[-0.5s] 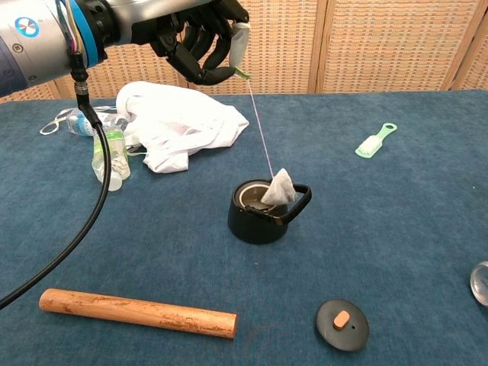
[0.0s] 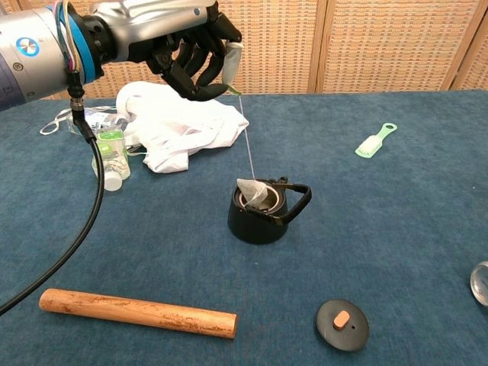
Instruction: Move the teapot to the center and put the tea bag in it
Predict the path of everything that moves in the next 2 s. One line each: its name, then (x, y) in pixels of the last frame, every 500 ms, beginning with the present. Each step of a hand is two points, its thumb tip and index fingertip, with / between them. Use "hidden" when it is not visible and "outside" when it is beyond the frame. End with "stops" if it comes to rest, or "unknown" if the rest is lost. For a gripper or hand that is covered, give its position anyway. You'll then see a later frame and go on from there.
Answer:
tea bag: (252, 193) (255, 201) (254, 205) stops
left robot hand: (226, 88)/(227, 82) (210, 127)/(211, 122) (163, 185)/(167, 180) (122, 190)/(157, 150) (98, 193)/(151, 133)

